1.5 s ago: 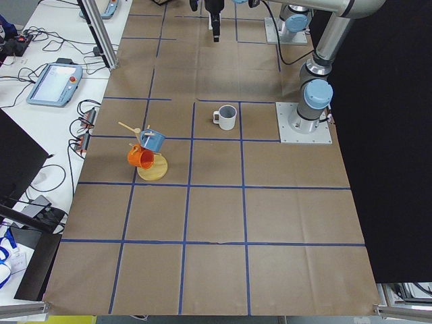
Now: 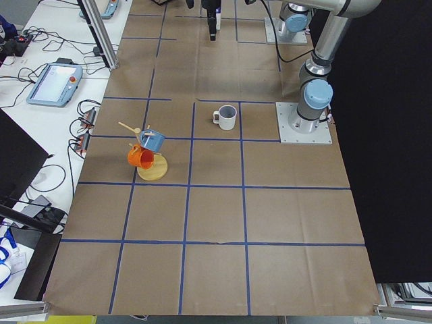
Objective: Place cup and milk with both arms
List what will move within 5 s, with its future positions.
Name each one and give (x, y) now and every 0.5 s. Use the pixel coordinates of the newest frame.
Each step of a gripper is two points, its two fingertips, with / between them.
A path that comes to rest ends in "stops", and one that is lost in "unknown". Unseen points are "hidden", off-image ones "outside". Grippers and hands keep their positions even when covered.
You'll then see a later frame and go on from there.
white mug: (226, 117) (226, 117) (226, 117) (226, 117) (226, 117) (226, 117) (222, 114) (218, 110) (213, 105) (203, 94) (192, 80)
robot's left gripper: (213, 41)/(212, 29) (212, 49)/(211, 37) (216, 76)/(218, 63) (226, 111)/(227, 96) (227, 120)/(228, 105) (227, 125)/(228, 110) (225, 127)/(225, 116) (225, 123)/(225, 122) (217, 114)/(217, 114) (200, 87)/(200, 87) (187, 74)/(187, 73)

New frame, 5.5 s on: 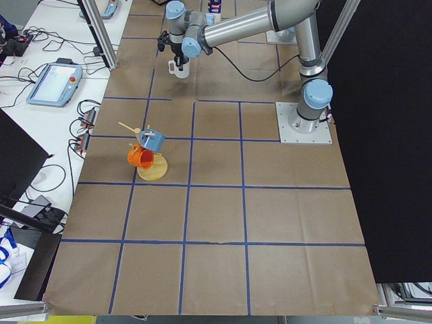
white mug: (180, 67) (175, 65) (169, 63) stops
robot's left gripper: (181, 71)/(181, 70) (174, 67)/(174, 67) (170, 67)/(170, 65) (169, 67)/(171, 58) (177, 53)/(180, 41) (205, 37)/(207, 23) (226, 32)/(226, 18) (228, 30)/(228, 16) (229, 31)/(229, 17) (229, 31)/(229, 17) (233, 34)/(233, 21)
robot's right gripper: outside outside outside outside outside outside outside outside outside (213, 3)/outside (213, 4)/outside

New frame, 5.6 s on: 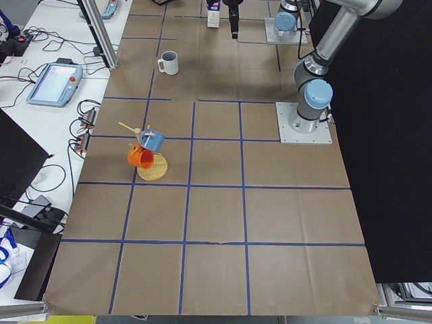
blue and white milk carton: (213, 12) (213, 2) (199, 6) (183, 12) (173, 22) (165, 34) (162, 41) (165, 42) stops
robot's right gripper: (212, 2)/outside outside outside outside (165, 15)/(167, 9) (156, 28)/(159, 22) (157, 35)/(159, 29) (160, 35)/(162, 29) (158, 33)/(161, 23) (163, 18)/(165, 8) (178, 5)/outside

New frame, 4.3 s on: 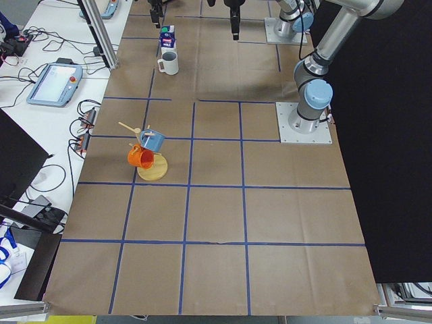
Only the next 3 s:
robot's left gripper: (236, 40)/(236, 26) (236, 40)/(236, 26) (236, 40)/(236, 26) (237, 40)/(237, 26) (241, 42)/(241, 28) (247, 49)/(245, 34) (249, 51)/(246, 36)
robot's right gripper: (158, 28)/(161, 18) (170, 8)/outside (188, 2)/outside (204, 0)/outside outside stops

